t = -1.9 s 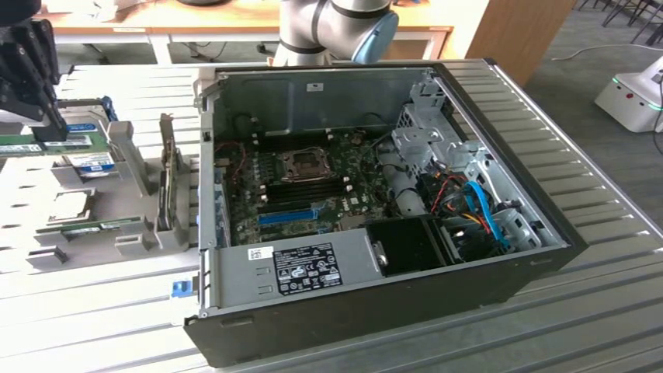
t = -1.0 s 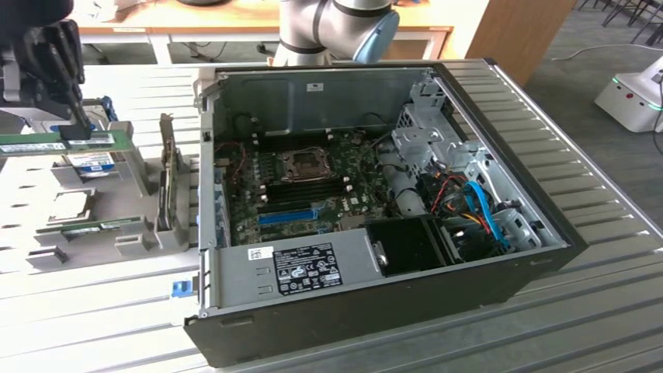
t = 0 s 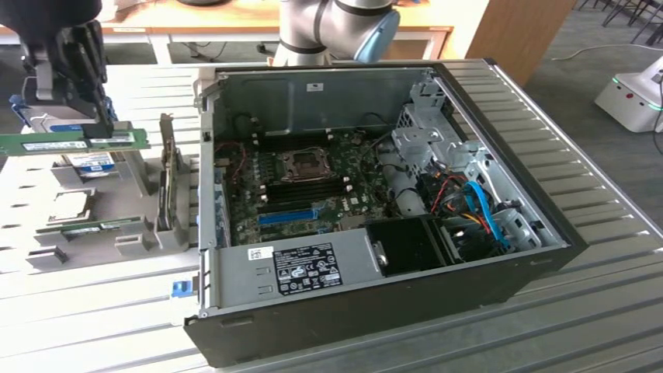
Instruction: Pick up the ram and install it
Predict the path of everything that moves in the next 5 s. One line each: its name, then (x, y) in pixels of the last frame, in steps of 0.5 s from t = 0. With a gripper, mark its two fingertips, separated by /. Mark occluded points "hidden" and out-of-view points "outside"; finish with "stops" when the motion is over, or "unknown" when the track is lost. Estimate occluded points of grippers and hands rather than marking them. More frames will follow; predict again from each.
green RAM stick: (74, 141) (88, 140) (103, 139) (120, 138) (134, 137) (149, 136) (164, 135) (176, 135) (187, 134) (199, 133) (211, 132)
black robot gripper: (98, 137)/(101, 133) (113, 136)/(115, 132) (129, 135)/(131, 131) (146, 134)/(148, 130) (160, 133)/(161, 129) (175, 132)/(176, 128) (189, 131)/(190, 127) (202, 130)/(203, 125) (212, 129)/(213, 125) (223, 128)/(224, 124) (236, 128)/(237, 124)

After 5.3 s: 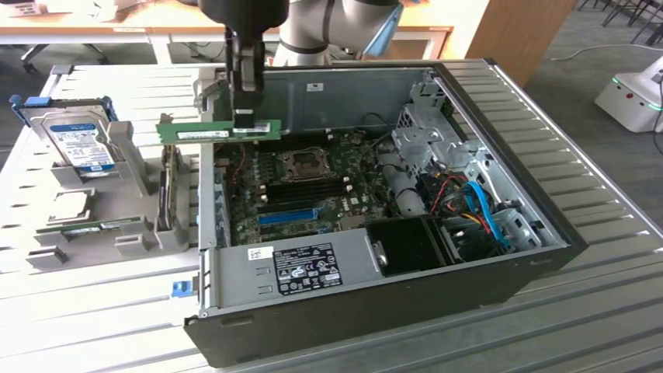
green RAM stick: (219, 132) (228, 131) (234, 131) (237, 131) (239, 131) (241, 131) (247, 130) (255, 130) (263, 129) (273, 129) (283, 128)
black robot gripper: (243, 127)/(245, 123) (253, 127)/(253, 123) (259, 126)/(259, 122) (261, 126)/(261, 122) (263, 126)/(263, 122) (265, 125)/(265, 121) (271, 125)/(271, 121) (279, 125)/(279, 121) (287, 124)/(287, 120) (297, 123)/(297, 119) (308, 123)/(308, 119)

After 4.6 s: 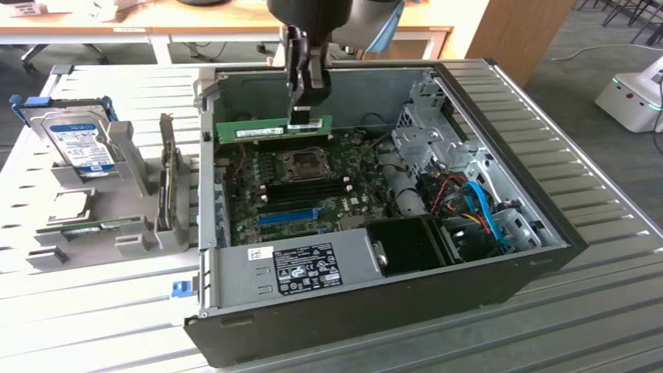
green RAM stick: (275, 128) (285, 128) (293, 127) (297, 127) (302, 127) (306, 127) (310, 126) (309, 123) (308, 120) (307, 116) (306, 113)
black robot gripper: (299, 123)/(299, 119) (310, 123)/(310, 119) (318, 122)/(318, 118) (322, 122)/(322, 117) (327, 121)/(326, 117) (331, 121)/(330, 116) (334, 120)/(333, 115) (333, 117)/(332, 113) (332, 113)/(331, 109) (331, 110)/(330, 105) (330, 107)/(329, 103)

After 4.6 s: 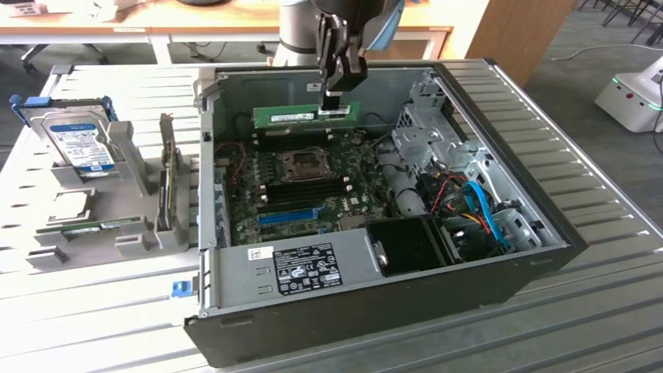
black robot gripper: (330, 109)/(329, 105) (330, 107)/(329, 103) (329, 105)/(328, 101) (328, 103)/(327, 100) (327, 101)/(327, 98) (326, 102)/(326, 99) (326, 104)/(326, 101) (325, 106)/(325, 103) (325, 110)/(325, 107) (325, 115)/(325, 112) (324, 120)/(324, 117)

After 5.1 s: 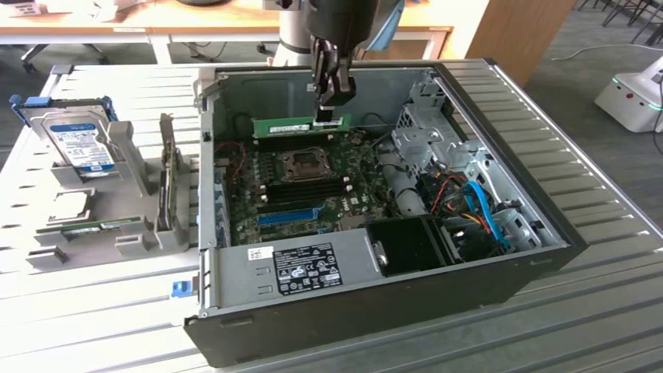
green RAM stick: (302, 126) (302, 131) (302, 136) (302, 140) (301, 145) (301, 150) (301, 155) (300, 159) (300, 162) (300, 165) (300, 167)
black robot gripper: (324, 121)/(324, 118) (324, 126)/(324, 123) (323, 131)/(323, 128) (323, 136)/(323, 133) (322, 141)/(322, 138) (322, 145)/(322, 142) (321, 150)/(321, 147) (321, 154)/(321, 151) (320, 157)/(320, 154) (320, 161)/(320, 158) (320, 164)/(320, 161)

